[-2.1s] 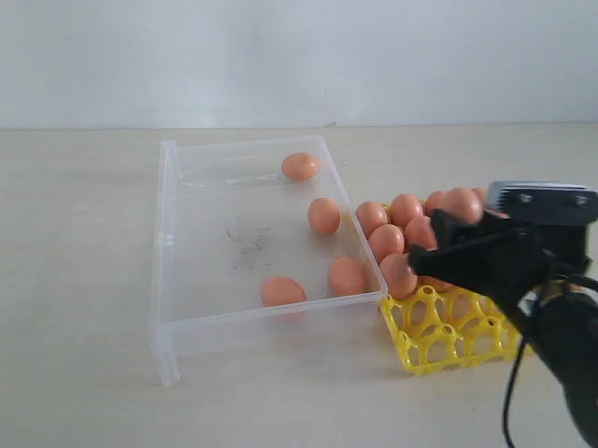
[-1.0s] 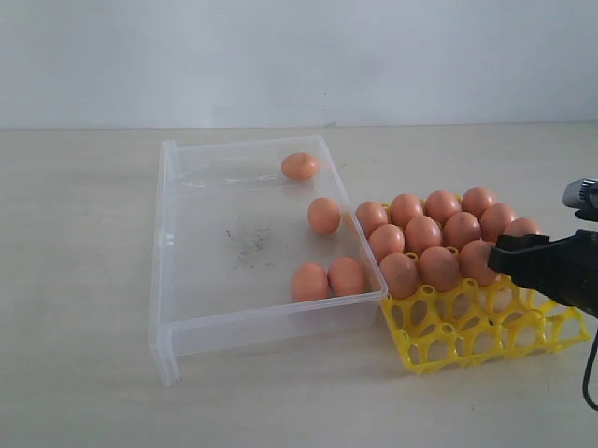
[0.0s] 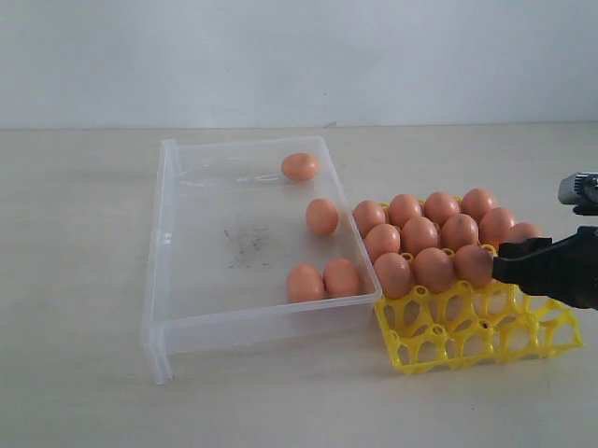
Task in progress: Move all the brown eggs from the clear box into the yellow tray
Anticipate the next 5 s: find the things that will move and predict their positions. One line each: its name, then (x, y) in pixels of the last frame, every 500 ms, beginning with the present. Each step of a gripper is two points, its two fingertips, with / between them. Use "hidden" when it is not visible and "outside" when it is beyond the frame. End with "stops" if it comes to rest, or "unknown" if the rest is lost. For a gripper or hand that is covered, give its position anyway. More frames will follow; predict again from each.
brown egg: (522, 243) (519, 253) (518, 258) (516, 266) stops
robot's right gripper: (504, 253)/(540, 253) (500, 265)/(537, 262) (501, 269)/(537, 266) (494, 270)/(545, 266) (504, 196)/(558, 196) (337, 232)/(337, 231) (254, 176)/(254, 176) (268, 139)/(269, 139) (290, 220)/(317, 211) (281, 213)/(320, 205) (297, 207)/(335, 201)

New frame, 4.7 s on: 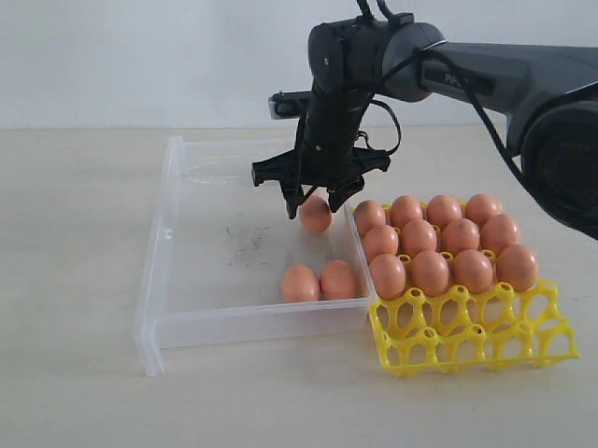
brown egg: (516, 268) (519, 268) (524, 269) (529, 271) (529, 271) (529, 271) (529, 271) hidden hidden hidden (529, 271)
brown egg: (315, 215) (320, 213) (317, 212) (315, 211) (313, 203) (297, 175) (281, 147) (316, 155) (411, 248) (418, 277) (401, 285)
clear plastic box: (254, 246) (261, 243) (266, 240) stops
yellow egg tray: (457, 292) (459, 292) (465, 292) stops
robot's right gripper: (293, 212)/(332, 206) (299, 203)/(337, 198) (305, 204)/(343, 200) (296, 217)/(333, 214) (292, 208)/(329, 207) (295, 206)/(322, 200) (248, 148)/(277, 145) (298, 164)/(329, 162) (405, 256)/(442, 249) (405, 277)/(441, 271) (378, 282)/(413, 274)

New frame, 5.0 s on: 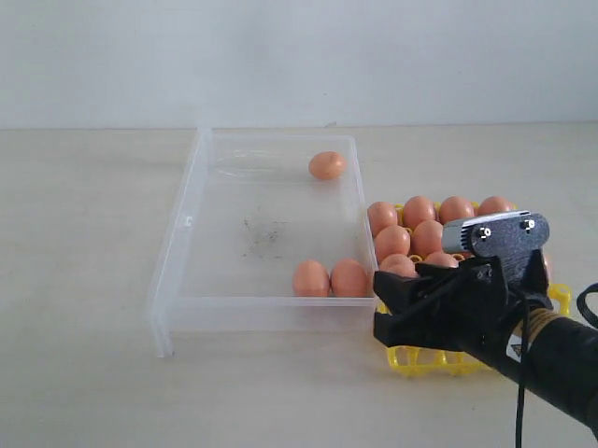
brown egg: (529, 271) (532, 270) (535, 269) (538, 268) (543, 266) stops
brown egg: (401, 285) (407, 299) (410, 306) (411, 302) (416, 301) hidden (430, 312) stops
yellow egg tray: (469, 292) (474, 293) (477, 294) (480, 292) (485, 289) stops
robot's right gripper: (378, 282)/(413, 274) (388, 300)/(423, 290) (387, 305)/(422, 295) (396, 299)/(432, 291) (395, 299)/(445, 288) (395, 226)/(447, 220) (335, 196)/(335, 196) (325, 137)/(333, 113) (331, 191)/(331, 157) (322, 170)/(325, 137) (322, 176)/(326, 149)

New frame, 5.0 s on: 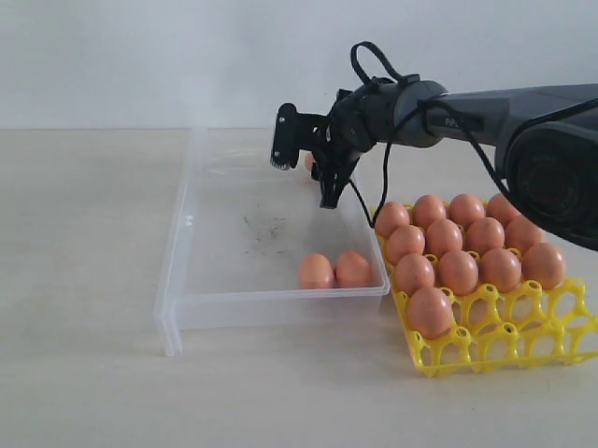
brown egg: (544, 266) (544, 266) (544, 266) (548, 268) hidden hidden hidden (555, 273) (555, 273) stops
brown egg: (322, 162) hidden hidden (369, 104) (449, 226) (465, 256) (481, 285) (492, 309) (487, 311) (482, 313) (474, 314)
clear plastic box: (273, 233) (277, 229) (280, 224) stops
robot's right gripper: (322, 176)/(326, 149) (308, 154)/(331, 143) (322, 150)/(348, 141) (356, 121)/(385, 115) (431, 233)/(463, 228) (468, 287)/(503, 282) (485, 316)/(521, 314) (474, 318)/(510, 318) (470, 321)/(506, 319) (461, 316)/(507, 313) (466, 304)/(497, 302)

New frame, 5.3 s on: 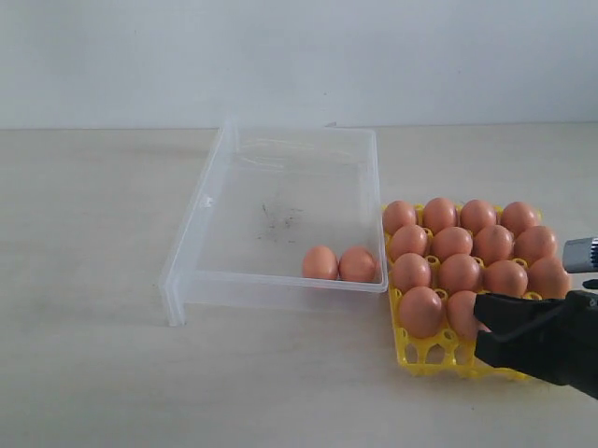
robot's right gripper: (480, 303)/(481, 303) (482, 356)/(482, 356) (471, 311)/(471, 311) (492, 323)/(492, 323) (480, 337)/(480, 337) (461, 352)/(461, 352) (464, 222)/(464, 222) (578, 216)/(578, 215) (570, 226)/(570, 225) (540, 228)/(540, 228) (539, 227)/(539, 227)

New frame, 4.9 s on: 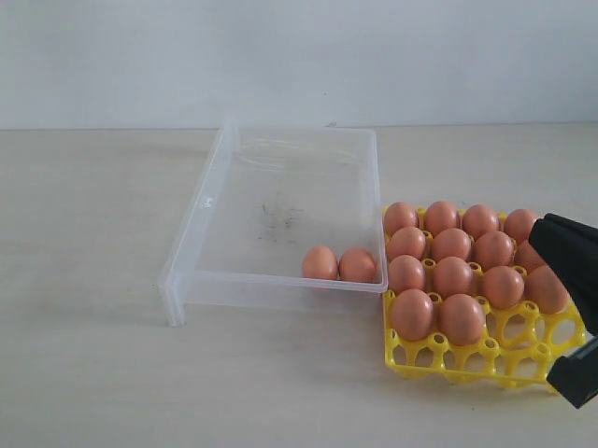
robot's right gripper: (539, 228)/(539, 228) (539, 228)/(539, 228) (539, 228)/(539, 228) (539, 228)/(539, 228) (539, 229)/(539, 229) (428, 245)/(428, 245) (284, 202)/(294, 199) (303, 160)/(304, 159) (370, 105)/(370, 105) (288, 212)/(323, 211) (295, 250)/(336, 247)

